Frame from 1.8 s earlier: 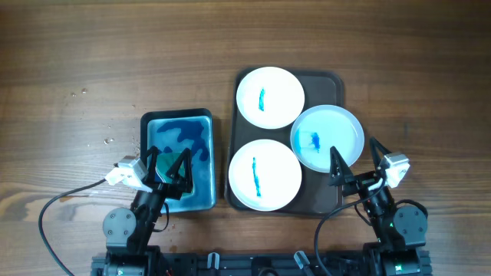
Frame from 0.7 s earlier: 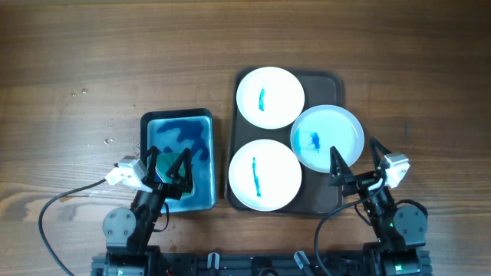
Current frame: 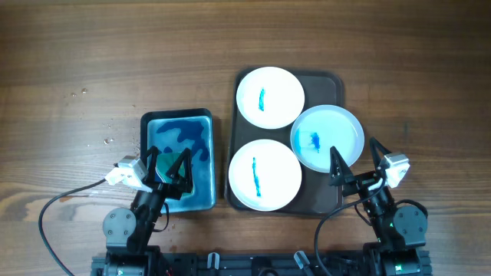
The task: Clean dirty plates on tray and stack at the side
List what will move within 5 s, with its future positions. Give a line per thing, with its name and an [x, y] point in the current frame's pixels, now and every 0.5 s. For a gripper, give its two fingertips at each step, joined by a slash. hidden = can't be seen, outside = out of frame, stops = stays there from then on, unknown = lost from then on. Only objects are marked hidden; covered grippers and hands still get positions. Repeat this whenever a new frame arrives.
green sponge: [175, 176] [175, 176] [175, 176] [175, 176] [175, 176] [176, 175] [177, 173] [178, 173] [178, 174] [182, 163] [186, 155]
robot's left gripper: [156, 147]/[186, 150] [150, 145]/[181, 146] [153, 141]/[185, 142] [155, 152]/[190, 139] [152, 179]/[179, 166] [172, 173]/[176, 171] [169, 179]/[183, 173] [182, 181]/[183, 180] [168, 163]/[180, 158] [178, 164]/[178, 164] [179, 137]/[181, 136]
robot's right gripper: [333, 148]/[369, 139] [337, 145]/[368, 141] [337, 150]/[372, 131] [314, 133]/[345, 127] [277, 182]/[309, 177] [270, 176]/[300, 173] [277, 170]/[308, 171] [278, 168]/[309, 170] [297, 173]/[322, 177] [292, 184]/[312, 186] [293, 170]/[295, 171]

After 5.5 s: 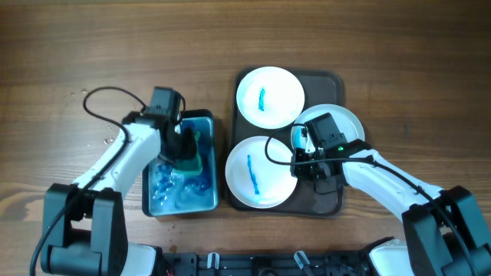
green sponge: [187, 153] [186, 158] [185, 162] [192, 157] [224, 154] [254, 167] [263, 167] [266, 172] [257, 166] [277, 163] [257, 167]
white plate: [262, 172] [262, 172] [262, 172] [262, 172] [262, 172] [262, 171] [262, 168] [262, 167] [262, 165] stops
basin of blue water: [180, 163] [180, 165] [180, 168] [181, 171] stops
robot's left gripper: [182, 157]/[192, 154] [181, 162]/[191, 159] [184, 159]/[191, 156] [184, 156]/[185, 156] [238, 137]/[238, 137] [250, 162]/[250, 162] [274, 161]/[274, 161] [269, 175]/[269, 175] [242, 159]/[242, 159] [286, 166]/[286, 166] [255, 171]/[255, 171]

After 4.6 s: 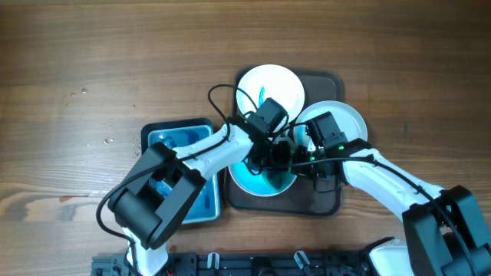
green sponge: [279, 166] [251, 167] [221, 156] [184, 168] [183, 172] [183, 172] hidden hidden hidden [183, 172] [183, 172]
white plate: [262, 162] [262, 163] [263, 163] [265, 161] [245, 148] [203, 152] [188, 146] [185, 145] [189, 148] stops
robot's left gripper: [287, 170]/[287, 170] [246, 166]/[246, 166] [216, 153]/[216, 153] [171, 170]/[188, 163] [136, 147]/[167, 123] [114, 148]/[145, 120] stops
robot's right gripper: [296, 168]/[296, 168] [295, 168]/[296, 168] [295, 168]/[296, 168] [303, 165]/[303, 165] [277, 144]/[277, 144] [240, 141]/[240, 140] [212, 138]/[213, 138] [202, 135]/[203, 135] [203, 135]/[203, 135] [194, 136]/[194, 135] [192, 137]/[192, 137]

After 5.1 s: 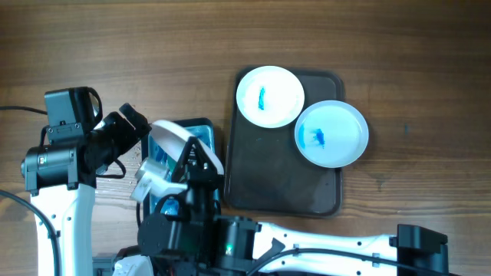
white plate: [187, 150] [216, 121] [335, 106] [424, 109] [401, 124] [390, 130] [385, 131] stops
pale blue plate: [331, 134] [331, 134] [331, 134] [331, 134] [328, 135] [325, 136] [322, 137] [315, 142] [294, 157] [286, 168] [286, 172]
white plate with blue streak: [270, 97] [270, 97] [270, 97] [270, 97] [269, 97] [269, 96] [268, 96] [266, 95] [263, 92] stops
robot's left gripper: [112, 149]/[143, 120] [112, 149]/[143, 120] [112, 149]/[143, 121] [112, 149]/[143, 121] [112, 149]/[143, 121] [112, 149]/[143, 120] [112, 149]/[143, 120] [112, 149]/[143, 120] [121, 150]/[151, 122] [153, 161]/[185, 142] [179, 172]/[186, 168]
robot's right gripper: [195, 135]/[195, 134] [243, 109]/[243, 109] [417, 108]/[417, 108] [464, 140]/[464, 140] [436, 149]/[436, 149] [402, 148]/[416, 158] [356, 119]/[373, 125] [351, 140]/[351, 140] [343, 152]/[344, 152] [319, 171]/[323, 172] [318, 169]/[331, 172]

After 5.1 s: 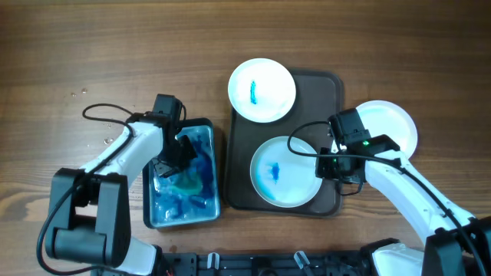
green sponge: [185, 175] [183, 183] [185, 182] [184, 183] [186, 183] [186, 187] [187, 188] [189, 176] [197, 152] [235, 148] [282, 155]
pale blue plate: [286, 172] [286, 172] [286, 172] [286, 172] [286, 172] [286, 172] [286, 172] [286, 172] [286, 172] [286, 167] [285, 159]
basin of blue water: [181, 173] [181, 186] stops
robot's left gripper: [185, 169]/[186, 169] [172, 180]/[192, 171] [178, 184]/[194, 178] [172, 179]/[198, 170] [189, 199]/[192, 197] [182, 195]/[204, 183] [184, 198]/[194, 191] [187, 184]/[187, 184] [188, 150]/[189, 150] [234, 146]/[235, 146] [287, 167]/[287, 167]
robot's right gripper: [318, 170]/[331, 172] [317, 169]/[332, 172] [316, 168]/[333, 172] [311, 176]/[331, 178] [312, 176]/[332, 177] [312, 176]/[332, 177] [312, 176]/[332, 177] [318, 171]/[342, 176] [315, 165]/[337, 169] [318, 161]/[323, 162] [317, 165]/[318, 165]

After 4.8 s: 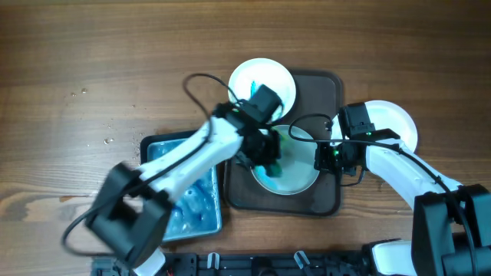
green sponge: [274, 154] [295, 157] [274, 151] [294, 150] [290, 146] [271, 139] [294, 159] [292, 173] [278, 152] [292, 142] [300, 143]
robot's left gripper: [273, 161]/[273, 161] [293, 165]/[293, 165] [256, 156]/[256, 156] [286, 154]/[288, 154] [291, 158]/[291, 158] [258, 143]/[259, 143] [285, 160]/[285, 160] [291, 185]/[291, 185] [255, 157]/[256, 157] [294, 147]/[297, 147] [296, 150]/[296, 150]

